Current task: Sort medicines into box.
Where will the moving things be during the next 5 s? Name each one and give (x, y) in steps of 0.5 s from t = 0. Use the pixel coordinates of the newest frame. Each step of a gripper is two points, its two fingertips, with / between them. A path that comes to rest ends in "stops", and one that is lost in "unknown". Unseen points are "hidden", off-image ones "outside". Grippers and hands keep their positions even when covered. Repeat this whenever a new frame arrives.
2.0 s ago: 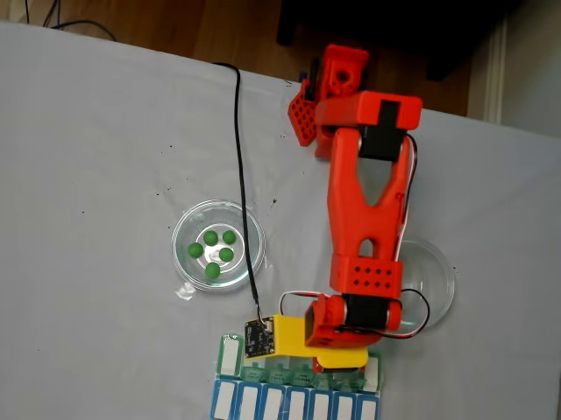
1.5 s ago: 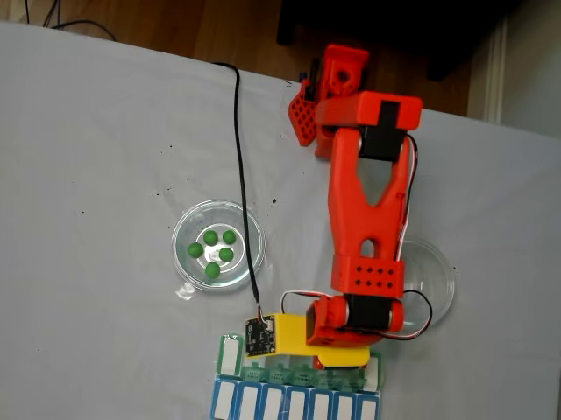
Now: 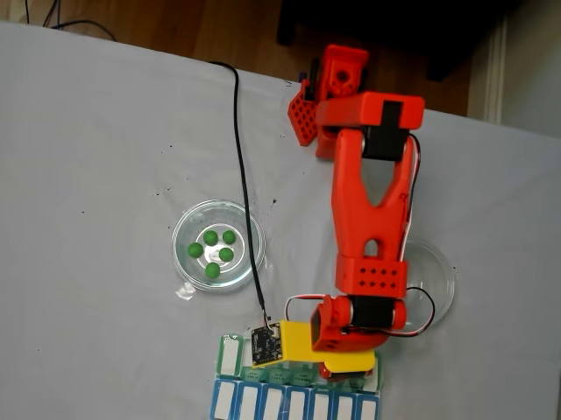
red and yellow gripper: (325, 372)/(324, 358) (328, 384)/(326, 367) (328, 376)/(323, 353) (331, 354)/(327, 328) (370, 328)/(363, 303) (399, 300)/(388, 278) (416, 287)/(403, 267) (414, 293)/(399, 274) (410, 293)/(392, 277) (407, 293)/(387, 279) (404, 293)/(384, 281)

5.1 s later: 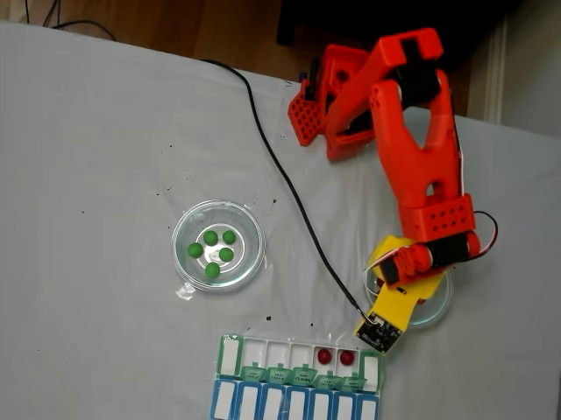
red and yellow gripper: (404, 293)/(383, 281) (404, 292)/(382, 281) (402, 288)/(380, 279) (399, 285)/(380, 278) (395, 283)/(380, 278) (399, 285)/(385, 279) (420, 295)/(408, 284) (345, 348)/(343, 333) (295, 363)/(295, 348) (297, 366)/(297, 351) (300, 368)/(299, 354)

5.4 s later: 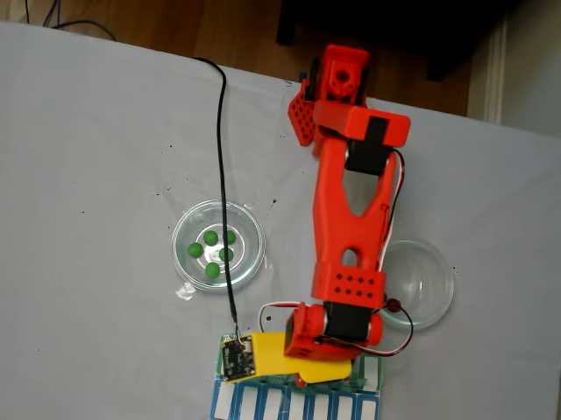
red and yellow gripper: (302, 370)/(300, 356) (303, 372)/(301, 357) (304, 369)/(299, 345) (305, 379)/(300, 354) (307, 369)/(302, 343) (349, 346)/(343, 320) (399, 323)/(391, 298) (416, 313)/(408, 288) (413, 310)/(407, 286) (408, 308)/(402, 284) (399, 308)/(393, 284)

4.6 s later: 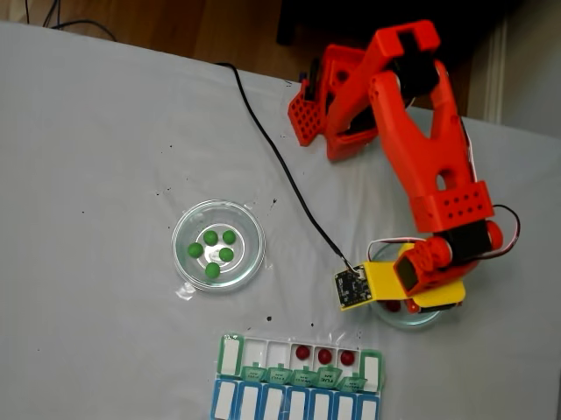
red and yellow gripper: (407, 308)/(401, 283) (398, 309)/(392, 285) (397, 313)/(391, 289) (399, 314)/(392, 291) (401, 314)/(393, 292) (401, 314)/(394, 292) (400, 311)/(393, 293) (399, 310)/(394, 295) (399, 310)/(393, 296) (400, 306)/(394, 293) (402, 297)/(397, 283)

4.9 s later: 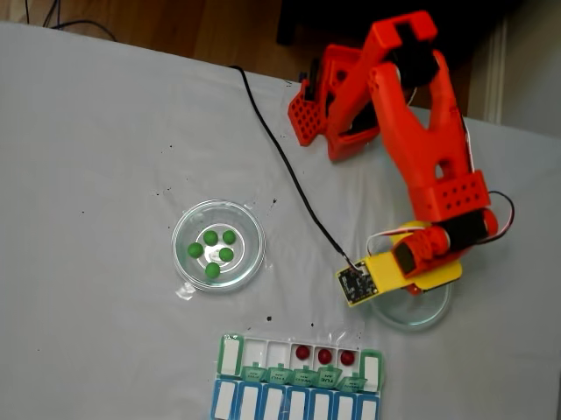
red pill: hidden hidden (387, 303) (381, 293) (380, 294) (381, 298) (381, 297) (381, 297) hidden hidden hidden
green THUR pillbox lid: (279, 375) (279, 375) (279, 375) (279, 375) (279, 375) (276, 385) (274, 390) (279, 377) stops
red and yellow gripper: (410, 291)/(404, 278) (372, 318)/(368, 303) (296, 348)/(297, 334) (272, 362)/(274, 348) (274, 365)/(275, 351) (273, 371)/(275, 352) (275, 379)/(276, 354) (276, 361)/(276, 337) (341, 334)/(333, 310) (415, 301)/(402, 280) (409, 299)/(397, 278)

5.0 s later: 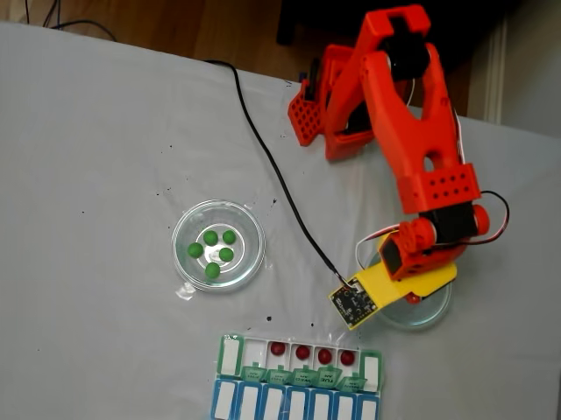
red and yellow gripper: (409, 299)/(397, 278) (400, 304)/(388, 283) (392, 301)/(380, 281) (392, 302)/(380, 283) (392, 303)/(381, 285) (393, 304)/(382, 287) (394, 309)/(382, 291) (394, 308)/(383, 293) (394, 307)/(384, 295) (397, 291)/(390, 278) (341, 315)/(340, 300)

